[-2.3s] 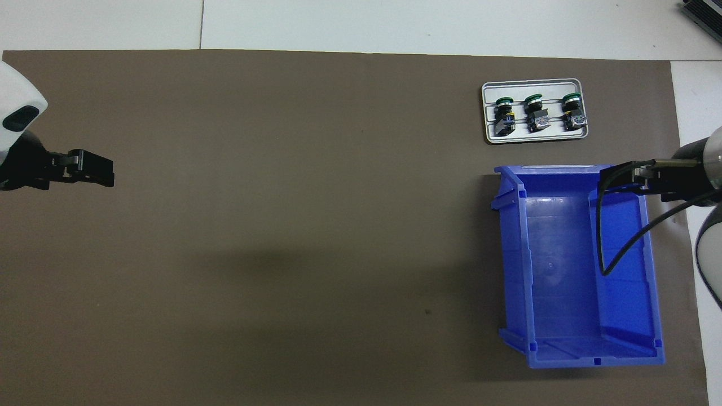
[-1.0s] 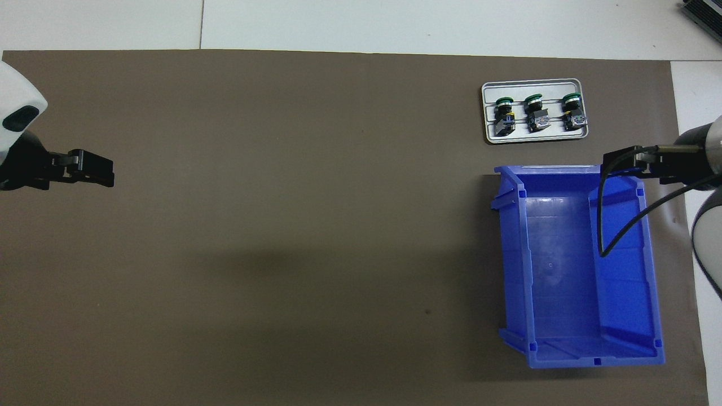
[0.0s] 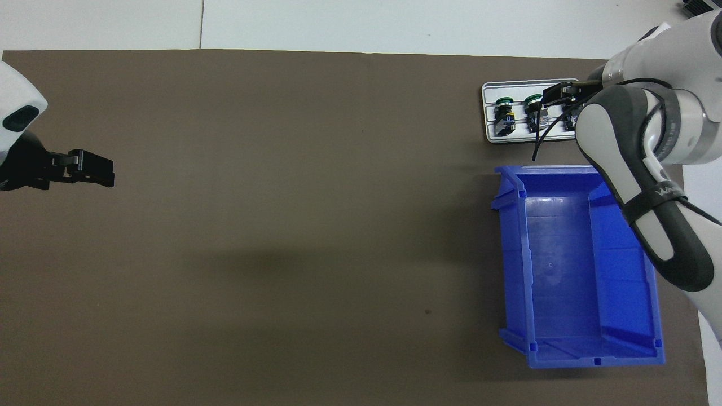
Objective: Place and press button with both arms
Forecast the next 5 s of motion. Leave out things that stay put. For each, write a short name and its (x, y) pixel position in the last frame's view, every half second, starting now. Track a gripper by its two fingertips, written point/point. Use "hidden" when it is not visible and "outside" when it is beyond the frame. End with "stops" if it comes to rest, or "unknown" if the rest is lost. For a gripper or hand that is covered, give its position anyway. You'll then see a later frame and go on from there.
green push button: (537, 113) (537, 113) (537, 113) (537, 112) (545, 102) (522, 95) (483, 100) hidden (331, 180) (316, 186) hidden
robot's right gripper: (587, 104)/(546, 104) (571, 106)/(534, 107) (564, 115)/(530, 117) (555, 125)/(525, 126) (554, 116)/(537, 116) (545, 107)/(527, 105) (452, 129)/(434, 126) (371, 170)/(356, 157) (322, 202)/(316, 184) (299, 206)/(301, 188) (302, 215)/(305, 198)

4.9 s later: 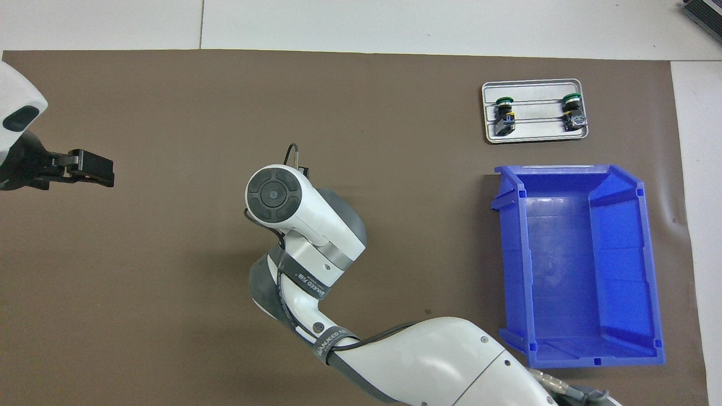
robot's left gripper: (107, 179)/(45, 182) (107, 179)/(45, 182) (107, 179)/(45, 182) (109, 179)/(48, 182) (118, 179)/(58, 178) (185, 189)/(144, 159) (284, 224)/(260, 183) (316, 230)/(299, 189) (333, 226)/(321, 187) stops
robot's right gripper: (300, 214)/(304, 196) (308, 219)/(312, 199) (313, 216)/(321, 179) (344, 202)/(349, 160) (412, 198)/(404, 153) (512, 197)/(485, 155) (609, 203)/(562, 173) (668, 192)/(606, 183) (687, 178)/(621, 174) (680, 175)/(615, 173) (689, 174)/(623, 171)

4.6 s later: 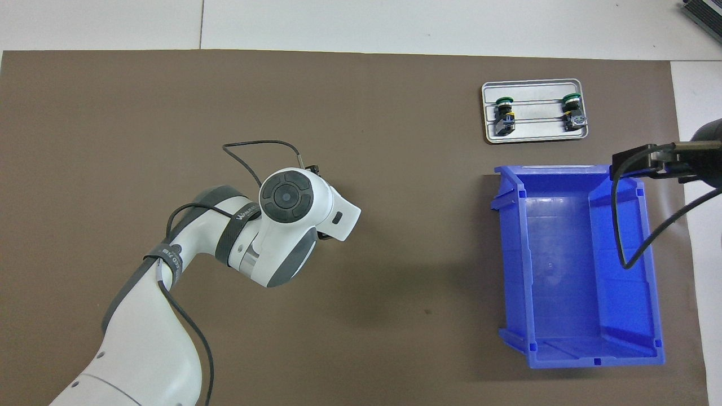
green push button: hidden hidden hidden hidden hidden hidden hidden hidden (268, 156) (230, 171) (224, 187)
robot's left gripper: (330, 220)/(320, 183) (331, 223)/(321, 186) (331, 217)/(324, 191) (328, 208)/(323, 191) (327, 196)/(322, 183) (327, 194)/(321, 181) (337, 176)/(328, 165) (317, 146)/(307, 136) (283, 152)/(273, 141) (238, 168)/(231, 156) (231, 184)/(225, 172)
robot's right gripper: (680, 175)/(615, 173) (695, 174)/(629, 171) (704, 187)/(636, 182) (695, 188)/(629, 185) (688, 193)/(623, 190) stops

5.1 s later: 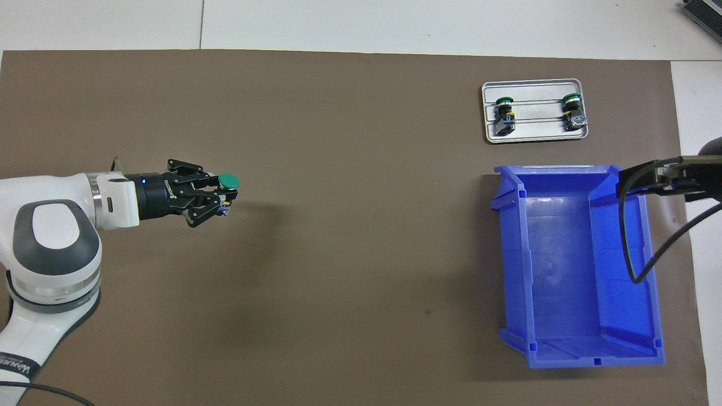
green push button: (226, 192) (237, 188) (248, 184) (262, 188) (279, 216) (288, 240) (292, 252) (293, 253) (293, 255) (294, 259) (294, 262)
robot's left gripper: (233, 189)/(227, 177) (243, 198)/(235, 186) (256, 180)/(247, 171) (267, 179)/(258, 170) (290, 215)/(283, 204) (297, 243)/(290, 230) (302, 258)/(296, 245) (298, 253)/(292, 240) (300, 257)/(295, 244) (303, 263)/(297, 247) (302, 265)/(295, 245)

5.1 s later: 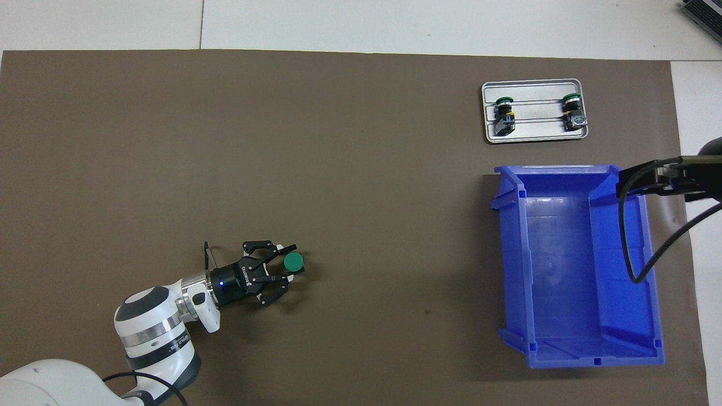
robot's left gripper: (302, 265)/(295, 245) (302, 269)/(291, 241) (303, 279)/(291, 246) (303, 279)/(291, 246) (304, 281)/(291, 246) (302, 279)/(288, 244) (288, 264)/(272, 231) (263, 243)/(242, 214) (251, 228)/(226, 201) (254, 189)/(226, 168) (255, 153)/(227, 140)

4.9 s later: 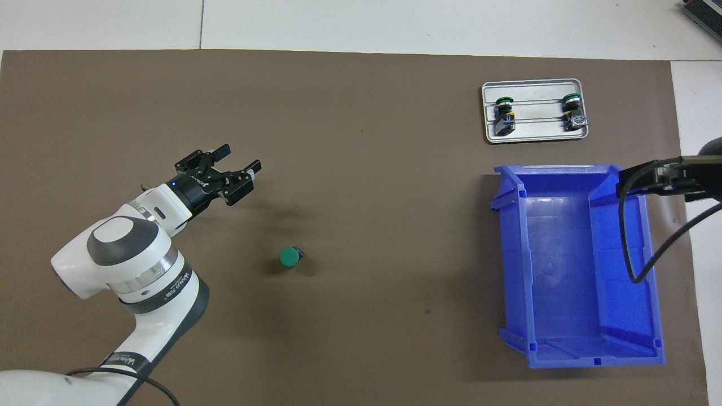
robot's left gripper: (256, 159)/(227, 145) (242, 109)/(220, 110) (200, 70)/(192, 88) (148, 32)/(155, 64) (103, 7)/(125, 49) outside/(103, 27) (133, 9)/(126, 55) (181, 101)/(135, 112) (218, 177)/(172, 174) (251, 243)/(224, 237) (264, 244)/(263, 244)

